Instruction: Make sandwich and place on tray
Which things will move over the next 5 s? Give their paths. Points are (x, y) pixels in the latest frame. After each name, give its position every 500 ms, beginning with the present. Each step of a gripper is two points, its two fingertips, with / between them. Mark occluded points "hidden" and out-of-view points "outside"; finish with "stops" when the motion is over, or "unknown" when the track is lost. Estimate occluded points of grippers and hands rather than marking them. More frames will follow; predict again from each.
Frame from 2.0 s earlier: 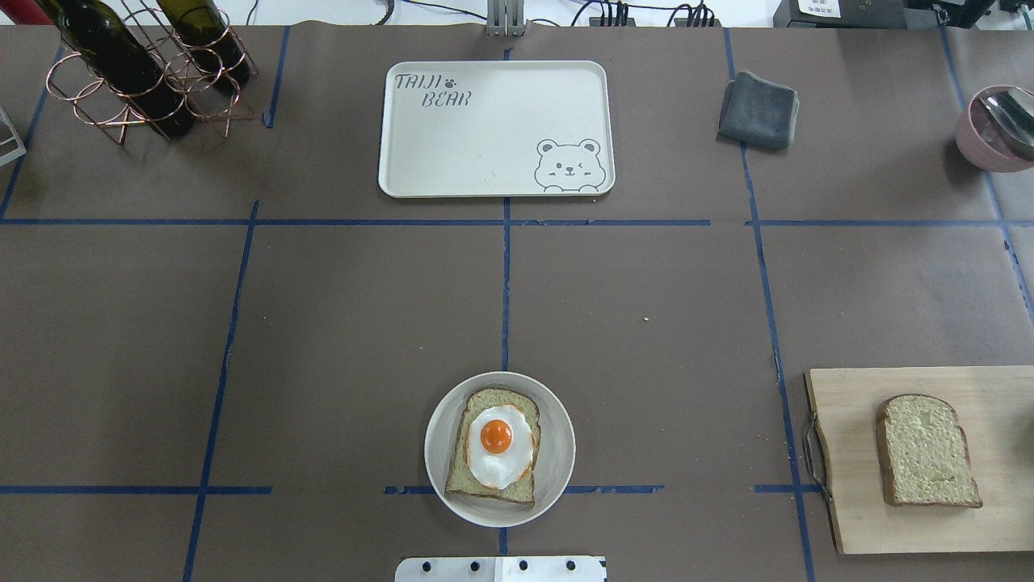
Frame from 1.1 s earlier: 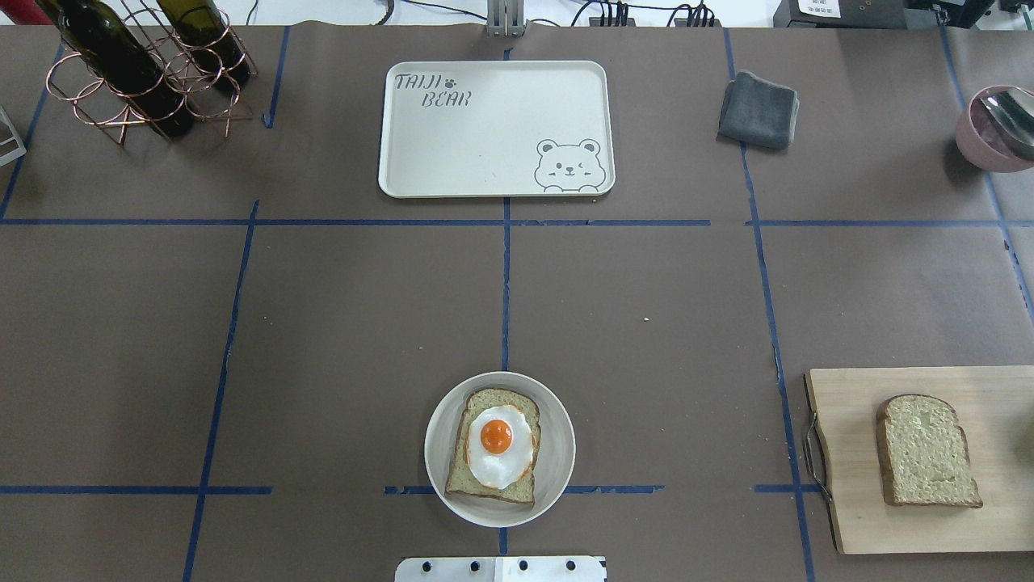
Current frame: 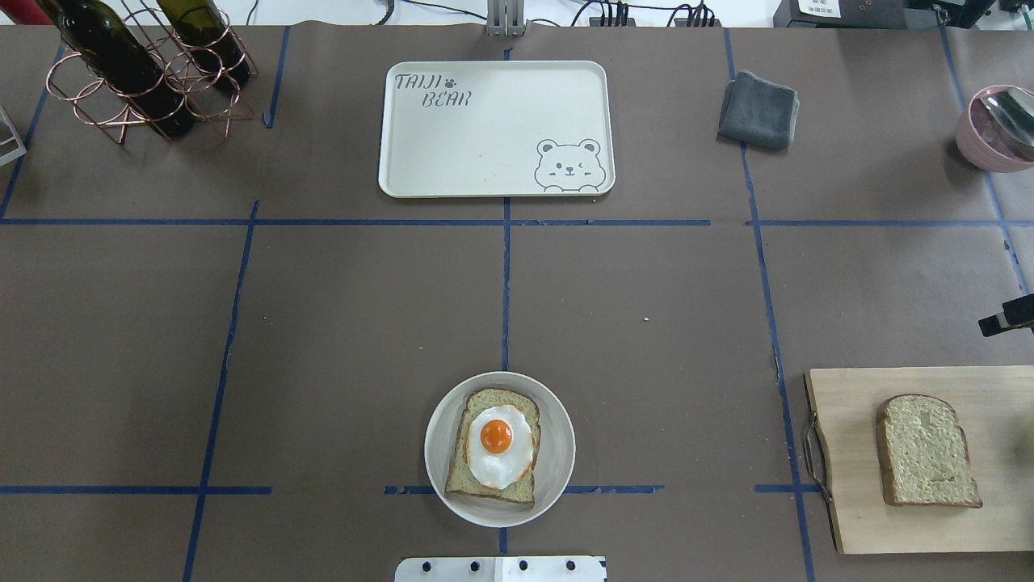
plain bread slice: (927, 453) (927, 453) (927, 453) (927, 453) (926, 452) (912, 450) (853, 428) (765, 402) (618, 393) (526, 417) (501, 436)
robot's right gripper: (980, 331)/(1028, 333) (927, 390)/(974, 395) (929, 417)/(976, 428) (936, 431)/(976, 441) (946, 438)/(955, 441) (944, 440)/(948, 441) (927, 440)/(930, 441) (805, 385)/(806, 387) (645, 380)/(647, 381) (561, 407)/(563, 409) (544, 426)/(547, 427)

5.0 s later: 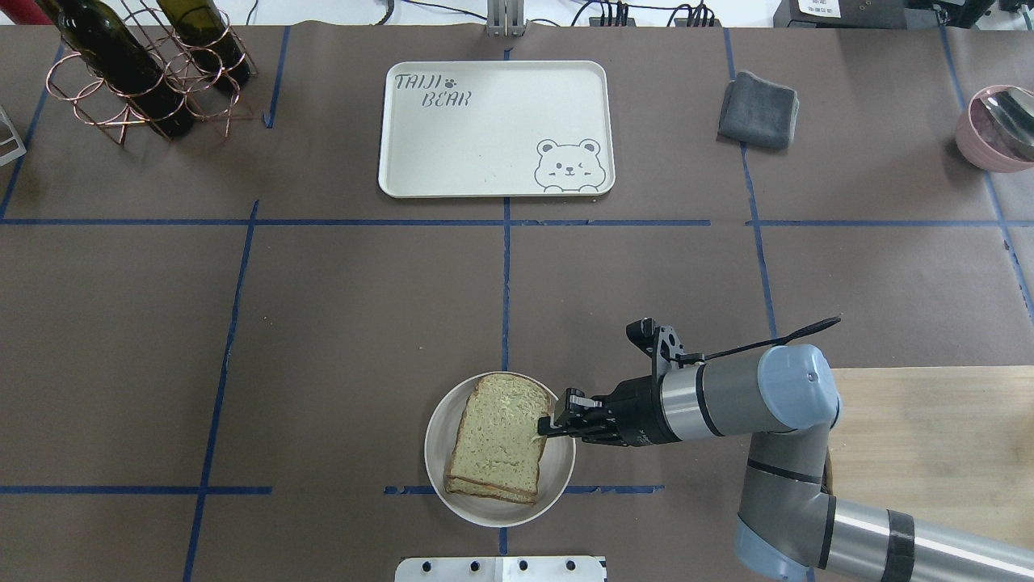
robot's left gripper: outside outside outside/(15, 223) (109, 268)/(153, 266) (261, 333)/(314, 323) (378, 388)/(422, 376) (414, 411)/(442, 404) (417, 420)/(442, 415) (423, 440)/(447, 435) (426, 454)/(445, 451) (439, 453)/(441, 453)
robot's right gripper: (544, 426)/(546, 427) (539, 427)/(542, 428) (539, 429)/(541, 430) (531, 420)/(554, 433) (635, 355)/(670, 383) (741, 288)/(775, 324) (753, 283)/(787, 320) stops

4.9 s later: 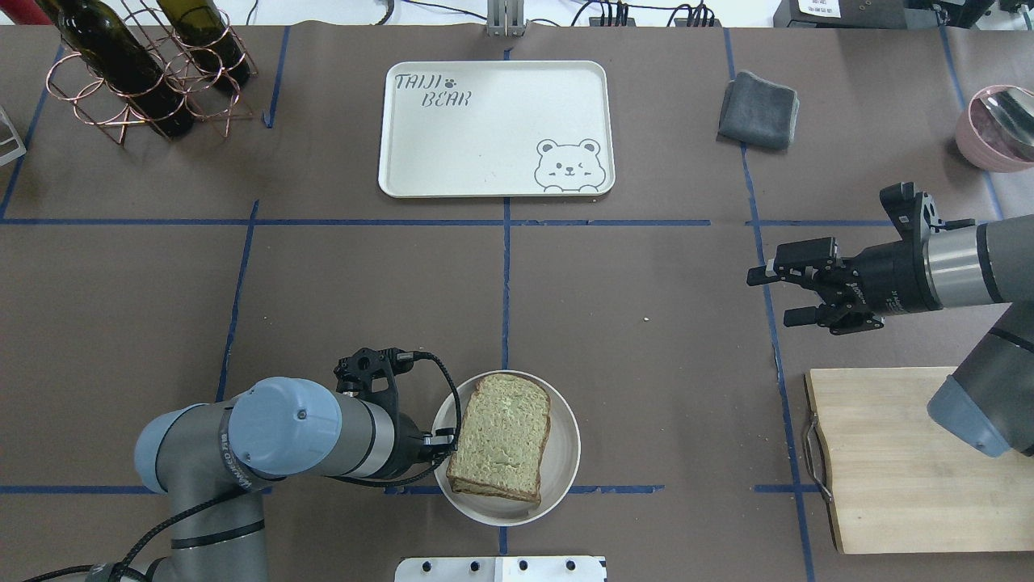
plain bread slice: (501, 435) (531, 422) (554, 348) (538, 230) (500, 152) (495, 105) (502, 97) stops
round white plate: (506, 448) (539, 436) (561, 364) (543, 244) (503, 167) (498, 118) stops
bread slice with egg topping: (501, 445) (534, 433) (558, 364) (544, 246) (505, 168) (498, 120) stops
robot's left gripper: (438, 453)/(440, 453) (464, 451)/(466, 451) (494, 395)/(496, 393) (500, 288)/(502, 286) (473, 215)/(474, 213) (469, 164)/(470, 162) (474, 157)/(475, 154) (457, 160)/(471, 140) (351, 214)/(371, 204) (189, 205)/(212, 205) (3, 172)/(31, 181)
robot's right gripper: (749, 280)/(783, 317) (757, 282)/(790, 319) (808, 276)/(841, 315) (849, 296)/(882, 331) (884, 324)/(915, 356) (885, 325)/(916, 357) (885, 326)/(915, 357) (885, 325)/(916, 357) (909, 315)/(940, 346) (971, 300)/(1005, 322) (1012, 272)/outside

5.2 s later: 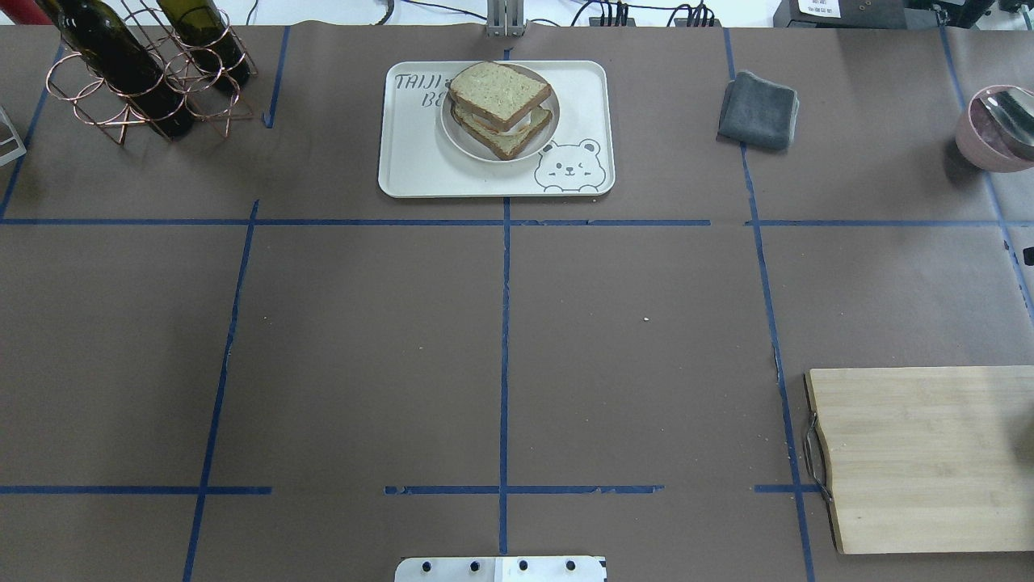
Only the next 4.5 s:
robot's right gripper: (1025, 260)/outside outside outside outside outside outside stops

